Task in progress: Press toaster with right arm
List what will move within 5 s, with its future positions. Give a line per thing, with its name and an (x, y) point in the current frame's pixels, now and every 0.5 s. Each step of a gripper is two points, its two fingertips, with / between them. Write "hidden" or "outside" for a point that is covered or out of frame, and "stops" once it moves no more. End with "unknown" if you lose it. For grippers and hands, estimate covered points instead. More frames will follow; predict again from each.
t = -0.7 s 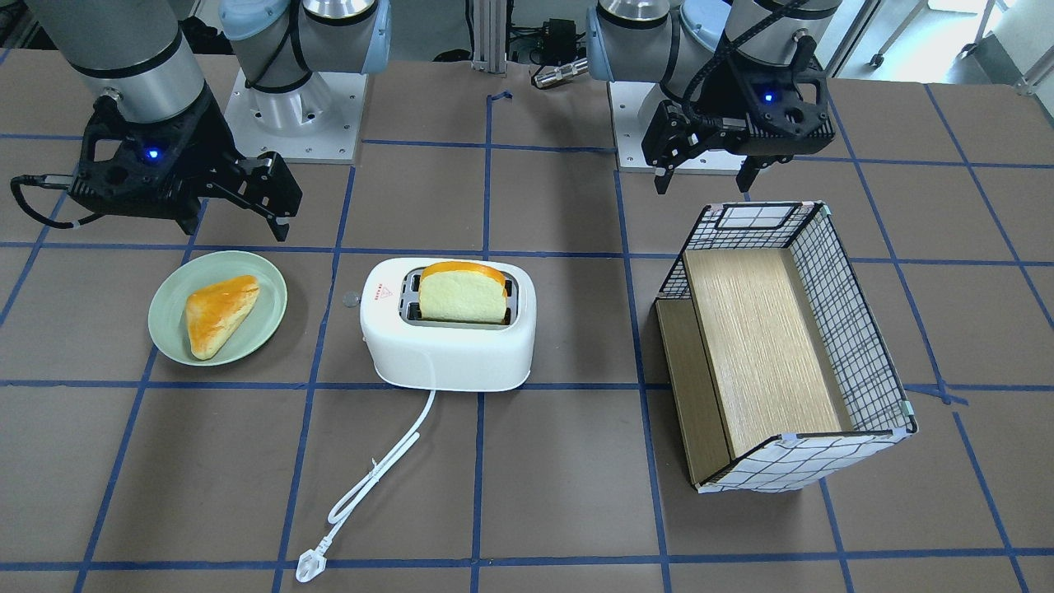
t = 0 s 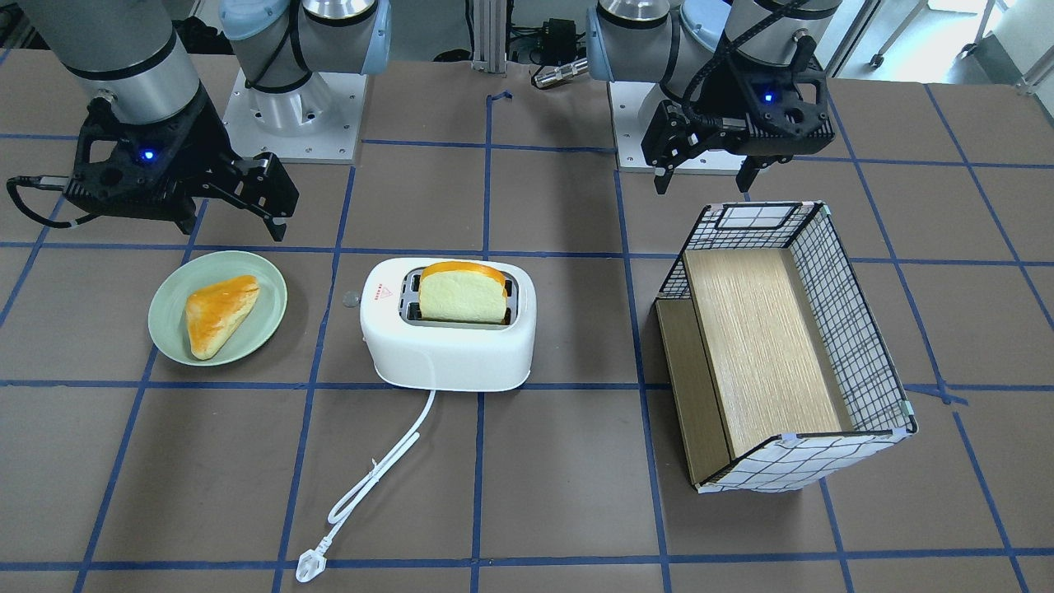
robot's right gripper: (278, 235)/(196, 228) (280, 233)/(198, 227) (279, 233)/(199, 226) (270, 234)/(231, 231) (263, 234)/(263, 234) (298, 245)/(297, 245) (323, 267)/(323, 267) (341, 276)/(341, 276) (349, 284)/(349, 284) (351, 293)/(351, 293) (352, 299)/(352, 299)

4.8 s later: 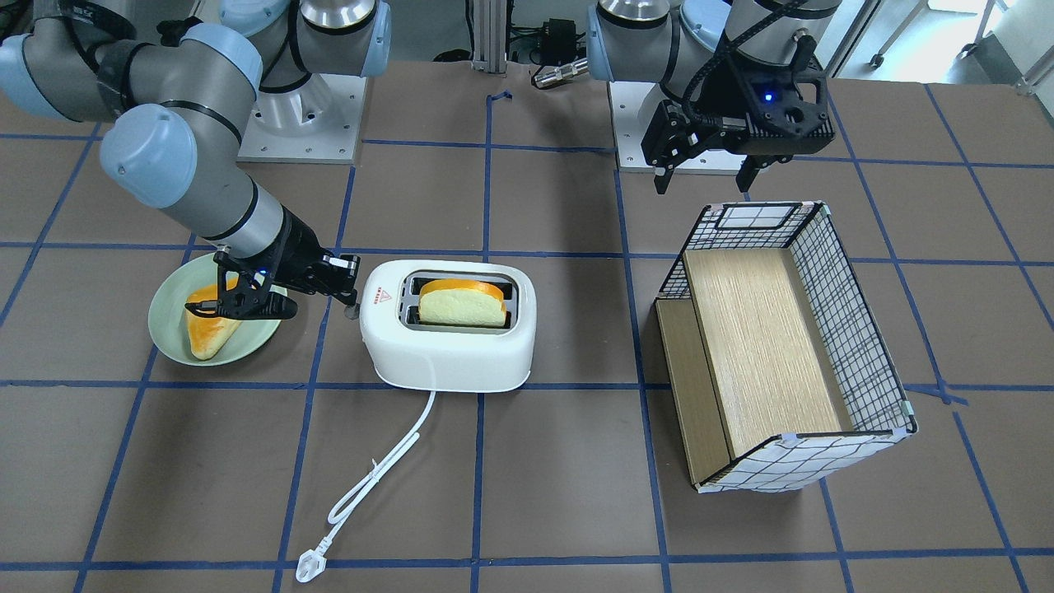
robot's right gripper: (352, 297)/(352, 297) (353, 301)/(352, 301) (355, 304)/(354, 304) (355, 304)/(355, 304) (344, 309)/(341, 309) (336, 295)/(281, 294) (301, 259)/(231, 252) (279, 233)/(205, 220) (290, 221)/(215, 207) stops

